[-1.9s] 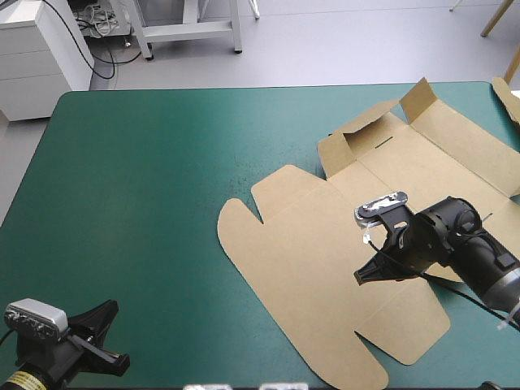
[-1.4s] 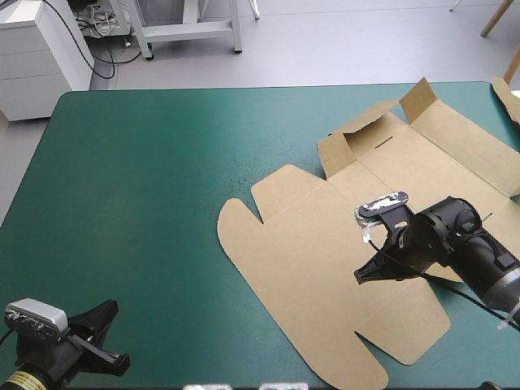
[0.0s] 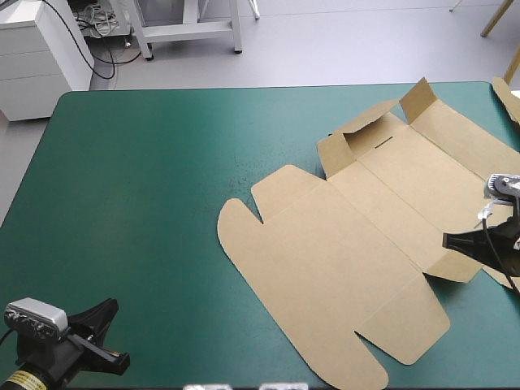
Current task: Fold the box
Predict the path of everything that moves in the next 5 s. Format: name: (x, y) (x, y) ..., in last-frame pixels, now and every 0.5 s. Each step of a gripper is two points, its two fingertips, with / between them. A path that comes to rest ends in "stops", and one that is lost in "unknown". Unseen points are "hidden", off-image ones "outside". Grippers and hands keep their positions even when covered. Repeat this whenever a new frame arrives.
right gripper: (471, 243)/(473, 238) (468, 245)/(475, 230) (465, 247)/(476, 222) (455, 261)/(471, 233) (455, 272)/(473, 246) (475, 276)/(493, 252) (478, 274)/(497, 251) (476, 269)/(496, 249) (468, 266)/(489, 248) (458, 265)/(476, 252) (458, 264)/(467, 259)

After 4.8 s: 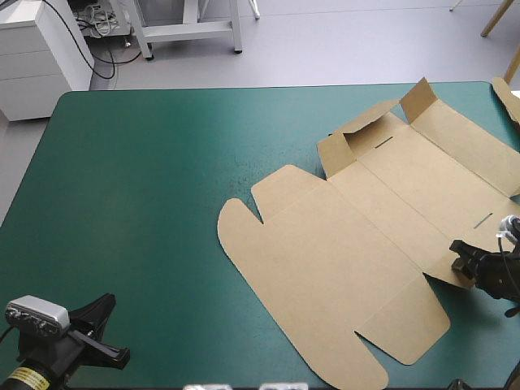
brown cardboard box: (380, 230) (386, 235) (397, 232) (350, 229) (304, 227) (266, 243) (250, 262) (255, 263) stops
right gripper: (454, 267)/(467, 261) (464, 258)/(467, 255) (477, 242)/(480, 238) (408, 210)/(412, 207) (340, 180)/(344, 176) (299, 182)/(302, 178) (266, 197)/(267, 193) (265, 198)/(266, 194) (264, 193)/(266, 183) (265, 181)/(270, 160) (317, 218)/(334, 198)

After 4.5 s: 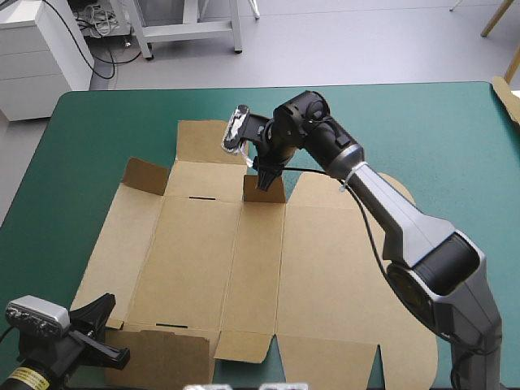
left gripper: (108, 294)/(114, 297) (107, 294)/(114, 297) (107, 294)/(115, 297) (105, 293)/(118, 296) (96, 285)/(129, 295) (88, 259)/(130, 270) (111, 230)/(148, 242) (106, 228)/(140, 237) (105, 239)/(132, 243) (105, 249)/(123, 250) (105, 260)/(115, 257)
right gripper: (262, 179)/(266, 158) (315, 216)/(331, 196) (367, 253)/(395, 234) (409, 286)/(441, 269) (410, 299)/(423, 291) (410, 304)/(415, 300) stops

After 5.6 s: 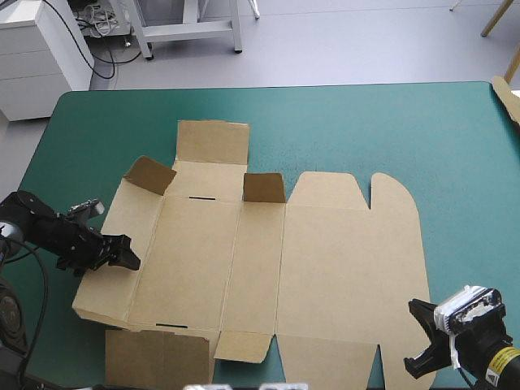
brown cardboard box: (259, 263) (262, 259) (265, 251) (278, 244) (296, 252) (301, 263) (301, 265) (293, 269) stops
left gripper: (132, 266)/(140, 265) (135, 254)/(140, 254) (145, 216)/(150, 214) (186, 170)/(190, 168) (229, 166)/(231, 163) (250, 179)/(250, 175) (252, 186)/(252, 181) (248, 192)/(248, 187) stops
right gripper: (410, 304)/(415, 300) (410, 304)/(415, 300) (410, 304)/(415, 300) (410, 304)/(415, 300) (410, 304)/(415, 300) (410, 304)/(416, 299) (410, 301)/(419, 296) (398, 300)/(426, 283) (409, 285)/(441, 270) (421, 270)/(455, 257) (418, 227)/(452, 215)

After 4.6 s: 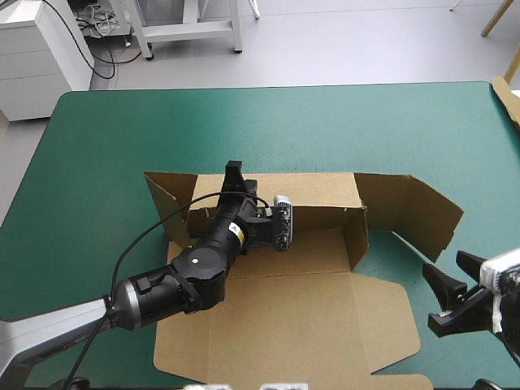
brown cardboard box: (292, 269) (292, 269) (292, 269) (292, 269) (292, 269) (292, 268) (284, 273) (278, 276) stops
right gripper: (424, 266)/(459, 253) (416, 214)/(450, 202) (408, 162)/(442, 151) (392, 147)/(415, 131) (370, 157)/(376, 135) (367, 166)/(371, 146) (368, 186)/(372, 167) (368, 208)/(374, 191) (364, 231)/(372, 214) (352, 237)/(362, 224) (342, 235)/(354, 222)

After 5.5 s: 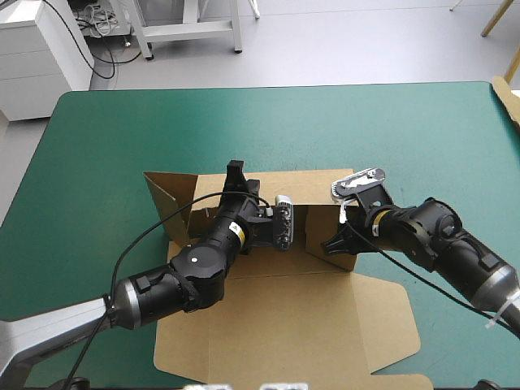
brown cardboard box: (277, 276) (275, 278) (272, 279) (269, 274) (277, 270) (299, 264) (314, 261) (318, 258) (326, 254) (326, 258) (326, 258)
left gripper: (249, 191)/(249, 186) (249, 191)/(250, 186) (251, 194)/(251, 187) (264, 227)/(268, 196) (261, 243)/(267, 193) (251, 213)/(252, 161) (211, 165)/(182, 126) (153, 188)/(123, 171) (126, 261)/(121, 259) (109, 304)/(104, 301) (109, 306)/(104, 303)
right gripper: (334, 236)/(353, 223) (345, 232)/(354, 228) (345, 232)/(351, 230) (338, 223)/(344, 221) (345, 215)/(351, 213) (370, 199)/(375, 197) (386, 185)/(392, 185) (375, 164)/(381, 164) (367, 160)/(373, 159) (363, 169)/(372, 167) (358, 172)/(378, 167)

